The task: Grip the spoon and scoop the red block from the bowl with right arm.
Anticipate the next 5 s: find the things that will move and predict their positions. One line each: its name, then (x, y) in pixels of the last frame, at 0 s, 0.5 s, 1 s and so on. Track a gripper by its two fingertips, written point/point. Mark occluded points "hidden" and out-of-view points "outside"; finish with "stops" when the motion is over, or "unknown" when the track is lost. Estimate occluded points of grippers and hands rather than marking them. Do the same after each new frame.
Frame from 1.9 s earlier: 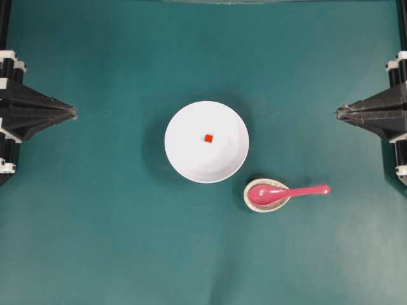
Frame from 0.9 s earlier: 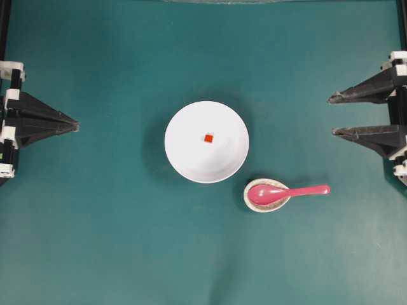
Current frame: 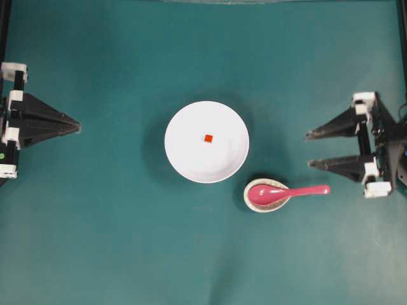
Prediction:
robot's right gripper: (315, 172)/(309, 130) (305, 205)/(299, 166) (301, 208)/(298, 171) (302, 210)/(299, 175) (302, 207)/(299, 179) (301, 205)/(299, 181) (301, 205)/(299, 183) (301, 205)/(300, 183) (302, 210)/(299, 181) (303, 211)/(300, 182) (300, 209)/(299, 181)

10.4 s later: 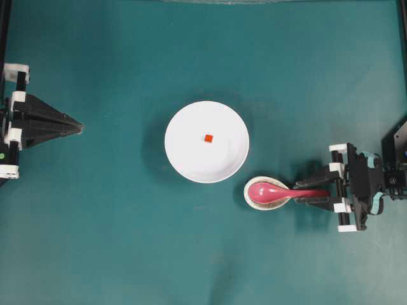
pink spoon: (287, 193) (286, 193) (286, 190) (271, 176) (258, 162) (249, 148) (240, 134) (236, 131) (234, 136) (221, 137) (208, 136)
small red block: (209, 139) (209, 139) (209, 139) (209, 139) (209, 139) (209, 139) (209, 139) (209, 139) (209, 138) (197, 137) (186, 136)
robot's right gripper: (300, 205)/(298, 177) (300, 202)/(298, 180) (301, 200)/(299, 178) (291, 190)/(289, 165) (274, 165)/(272, 140) (265, 136)/(268, 115) (252, 137)/(257, 116) (246, 133)/(251, 111) (245, 141)/(250, 119) (231, 143)/(236, 122) (207, 139)/(212, 118)

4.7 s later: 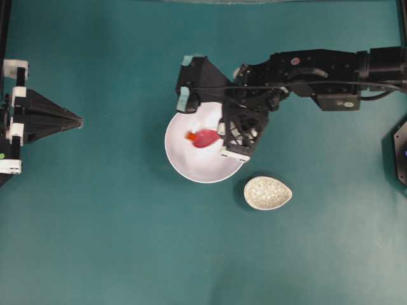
pink spoon: (214, 136) (205, 136) (198, 135) (196, 133) (197, 134) (202, 138) (207, 137) (225, 134) (236, 133) (234, 134) (230, 129)
small red block: (191, 136) (183, 136) (177, 135) (174, 133) (174, 135) (177, 137) (181, 135) (196, 132) (208, 132) (205, 133) (199, 128)
robot's right gripper: (220, 140)/(224, 119) (206, 140)/(210, 118) (203, 137)/(208, 115) (200, 136)/(205, 114) (202, 139)/(207, 117) (210, 143)/(215, 122) (219, 146)/(224, 125) (241, 143)/(245, 122) (248, 145)/(250, 122) (246, 144)/(248, 121) (243, 140)/(245, 116)

